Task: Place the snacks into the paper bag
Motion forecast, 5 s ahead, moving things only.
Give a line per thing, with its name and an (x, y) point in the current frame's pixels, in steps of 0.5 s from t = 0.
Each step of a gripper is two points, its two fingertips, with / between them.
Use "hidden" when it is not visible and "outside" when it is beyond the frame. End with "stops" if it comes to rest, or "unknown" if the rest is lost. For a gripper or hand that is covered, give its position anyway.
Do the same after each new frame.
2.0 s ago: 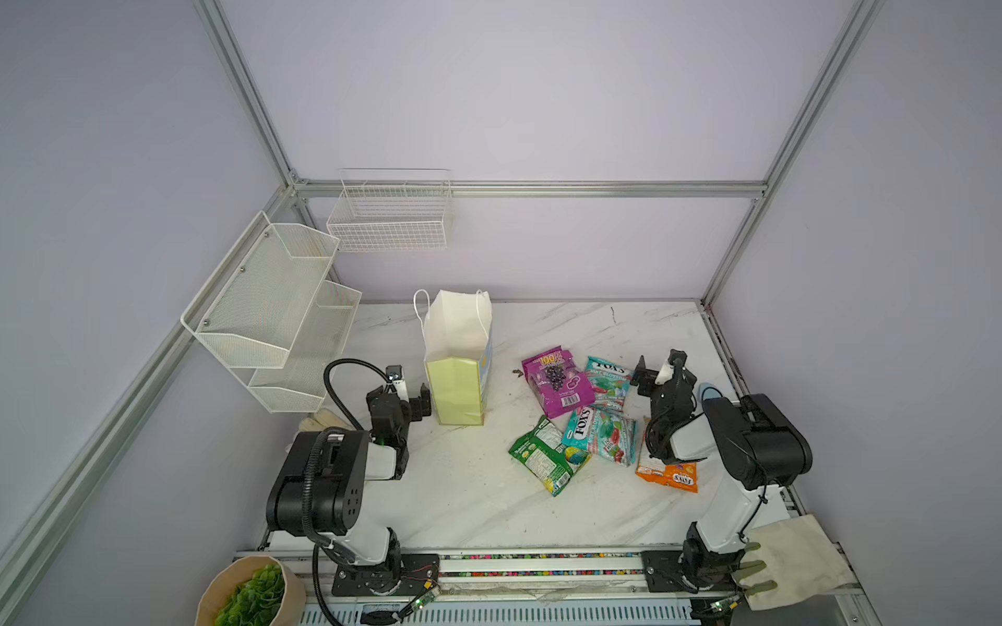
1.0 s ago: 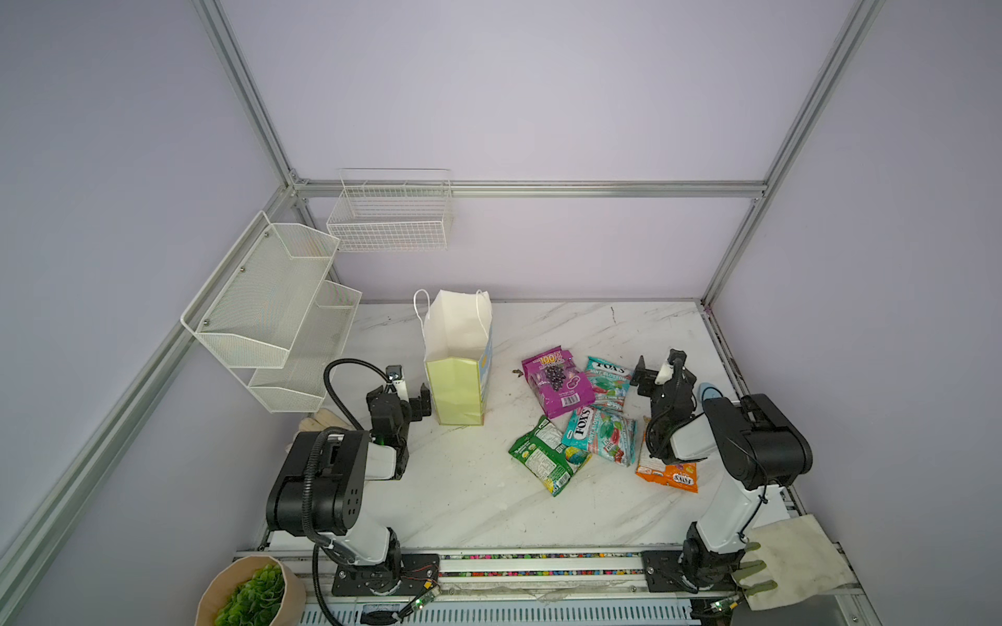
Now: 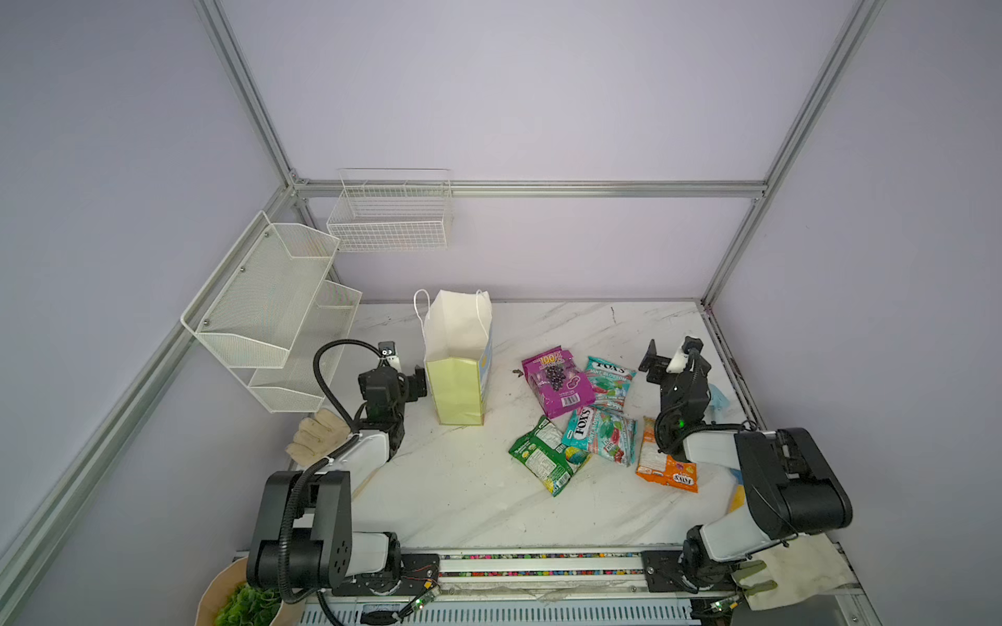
robot's left gripper: (376, 371)/(416, 368) (355, 383)/(392, 360) (358, 382)/(396, 358) (380, 382)/(418, 371) (404, 414)/(438, 412) (412, 421)/(444, 422) (414, 419)/(447, 420) (414, 412)/(446, 413) (412, 410)/(444, 411) (410, 408)/(443, 408) (409, 403)/(442, 402)
robot's right gripper: (652, 342)/(691, 350) (667, 285)/(701, 307) (623, 329)/(653, 348) (591, 348)/(624, 359) (574, 388)/(608, 393) (576, 385)/(610, 392) (579, 388)/(608, 399) (571, 388)/(600, 405) (564, 387)/(582, 408) (557, 390)/(569, 407) (569, 390)/(570, 393)

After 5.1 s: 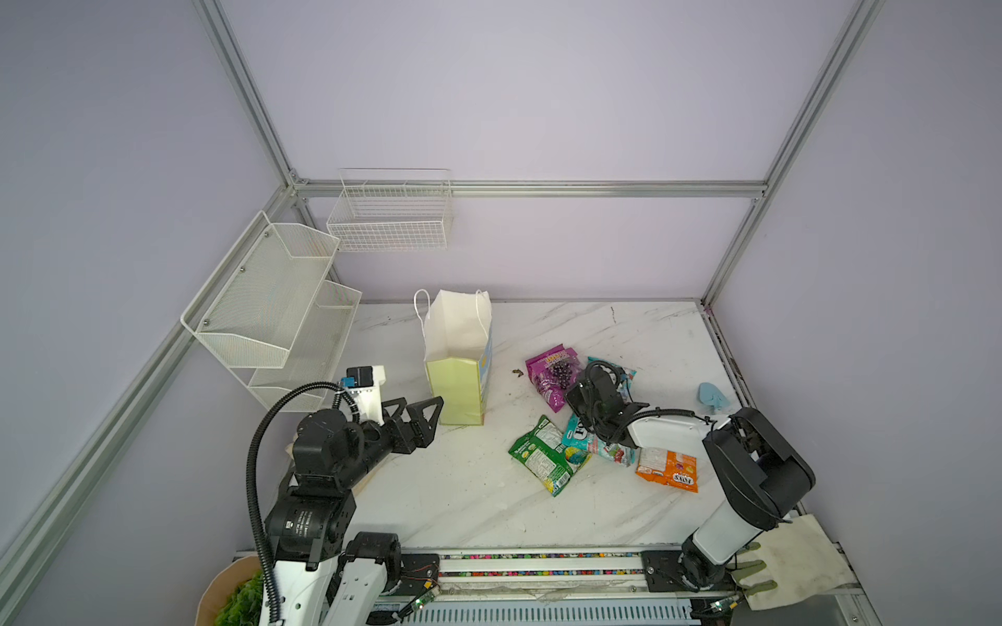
white and green paper bag: (459, 360) (459, 360) (459, 360) (459, 360) (459, 360) (459, 360) (460, 356) (462, 346) (468, 352) (481, 356) (491, 358)
purple snack packet: (561, 377) (578, 383) (584, 387) (589, 385) (595, 384) (597, 385) (600, 384) (603, 385) (610, 382) (624, 359) (621, 313)
robot's left gripper: (408, 400)/(442, 399) (405, 387)/(440, 385) (401, 374)/(435, 368) (403, 353)/(435, 345) (407, 348)/(435, 341) (419, 336)/(436, 333) (434, 338)/(436, 338) (432, 322)/(433, 322) (448, 329)/(449, 329) (465, 338)/(466, 338) (474, 343)/(475, 343)
robot's right gripper: (571, 390)/(573, 393) (590, 391)/(591, 392) (597, 394)/(598, 395) (603, 391)/(604, 391) (606, 390)/(607, 391) (608, 392)/(609, 392) (610, 390)/(611, 391) (612, 392)/(614, 393) (619, 391)/(621, 392) (642, 364)/(643, 365) (645, 317)/(647, 318)

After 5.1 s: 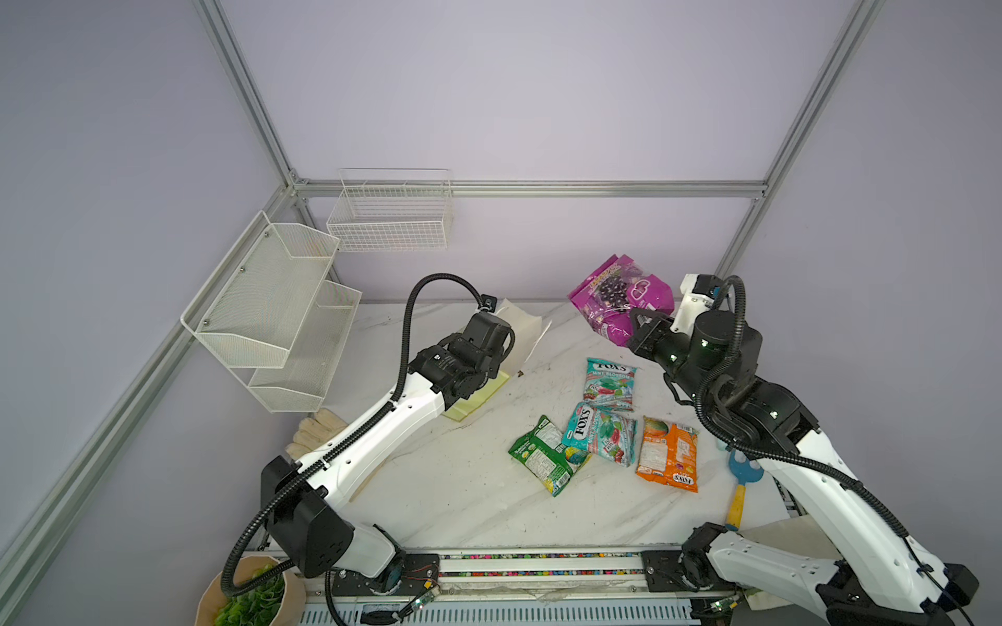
purple snack packet: (620, 300) (581, 297) (549, 321) (544, 333) (528, 344) (520, 350) (513, 357) (502, 362) (496, 366) (493, 372) (492, 377)
robot's right gripper: (632, 310)/(633, 311) (593, 305)/(594, 305) (556, 328)/(557, 328) (552, 339)/(553, 339) (533, 347)/(535, 347) (523, 352)/(525, 352) (518, 358)/(520, 358) (509, 364)/(511, 364) (506, 366)/(508, 366) (497, 357)/(507, 357) (500, 350)/(510, 350)

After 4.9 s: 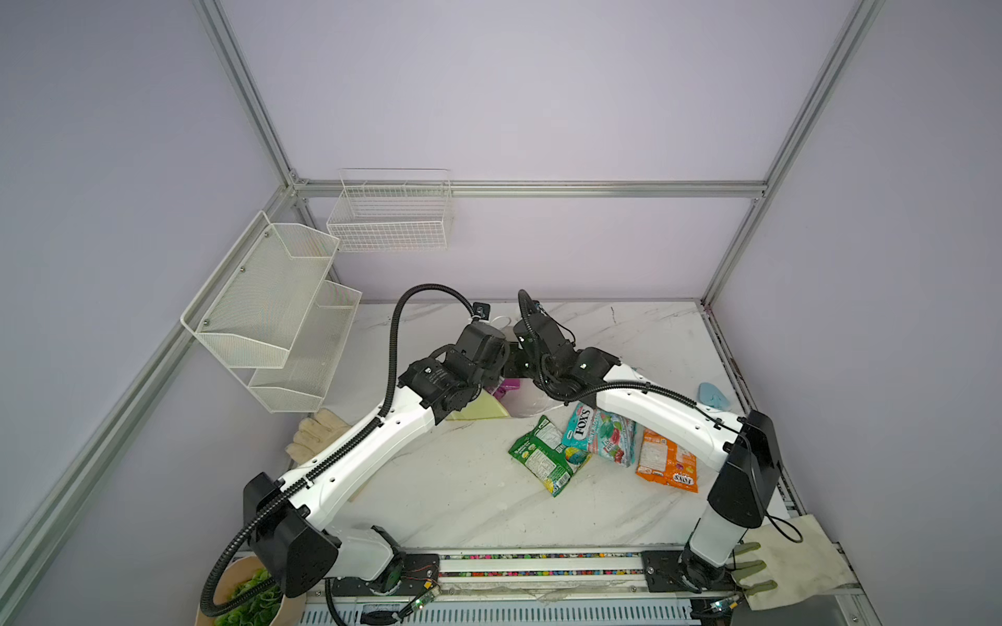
robot's left gripper: (480, 353)/(481, 353) (480, 353)/(481, 353) (480, 353)/(481, 353) (481, 353)/(482, 354) (480, 355)/(482, 356) (481, 356)/(483, 356) (484, 357)/(486, 357) (469, 342)/(470, 341) (466, 339)/(467, 338) (472, 338)/(473, 337) (455, 334)/(456, 334)
robot's right gripper: (497, 353)/(508, 353) (521, 332)/(542, 335) (553, 358)/(577, 361) (546, 381)/(567, 383) (547, 390)/(561, 392) (548, 388)/(560, 390) (583, 351)/(603, 356) (594, 375)/(616, 380) (595, 375)/(617, 380) (595, 376)/(618, 381) (589, 388)/(617, 395)

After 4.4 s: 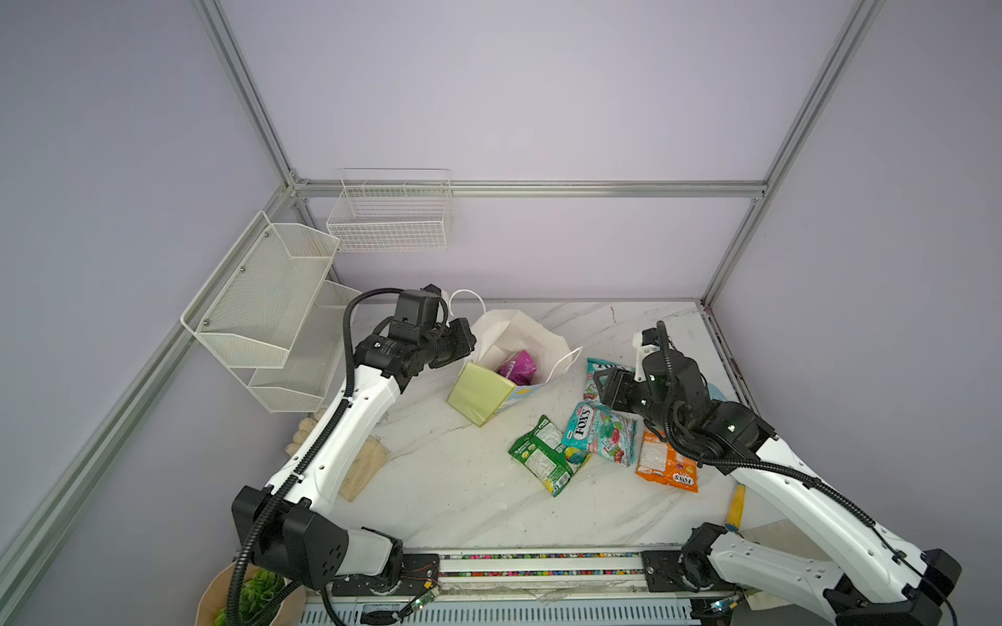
white and green paper bag: (507, 363) (495, 360) (482, 357) stops
purple snack packet: (512, 372) (500, 367) (487, 361) stops
teal Fox's candy packet: (600, 432) (600, 432) (600, 432) (600, 432) (600, 432) (600, 432) (597, 432) (595, 430) (594, 428) (603, 419) (619, 403)
robot's left gripper: (474, 339)/(475, 338) (458, 335)/(459, 334) (445, 336)/(446, 335) (443, 339)/(444, 339) (442, 339)/(443, 339) (442, 339)/(443, 339) (440, 340)/(441, 339) (439, 341)/(440, 340) (439, 341)/(440, 340) (439, 340)/(440, 340) (448, 342)/(449, 341)
robot's right gripper: (595, 375)/(617, 380) (592, 381)/(618, 388) (595, 413)/(632, 425) (613, 425)/(649, 443) (611, 424)/(640, 443) (609, 429)/(635, 446) (611, 430)/(630, 443) (617, 432)/(625, 437) (621, 432)/(622, 432) (626, 412)/(627, 413) (634, 393)/(635, 394)

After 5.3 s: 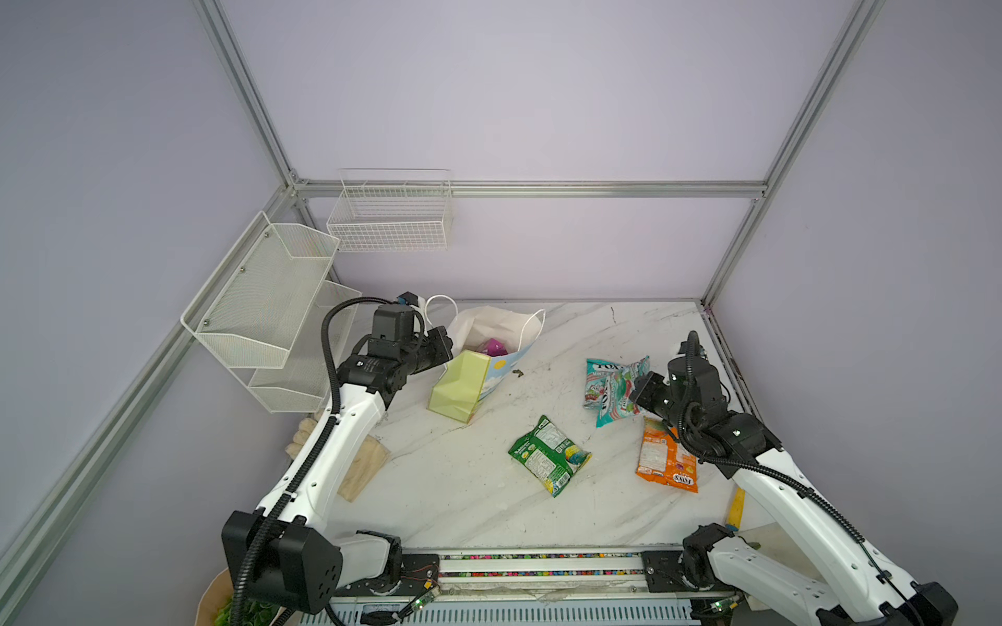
teal Fox's candy packet: (623, 391) (629, 352) (614, 380) (598, 407) (592, 418) (592, 418) (592, 418) (592, 418) (593, 415) (598, 400) (609, 355)
robot's left gripper: (451, 343)/(452, 342) (454, 343)/(455, 342) (461, 344)/(462, 344) (467, 345)/(468, 345) stops
robot's right gripper: (637, 380)/(639, 380) (645, 340)/(646, 341) (644, 315)/(645, 315) (632, 290)/(633, 290) (604, 358)/(633, 371) (604, 413)/(640, 428) (593, 420)/(625, 434) (593, 422)/(621, 435) (601, 421)/(609, 425) (613, 409)/(615, 410) (625, 364)/(627, 365)

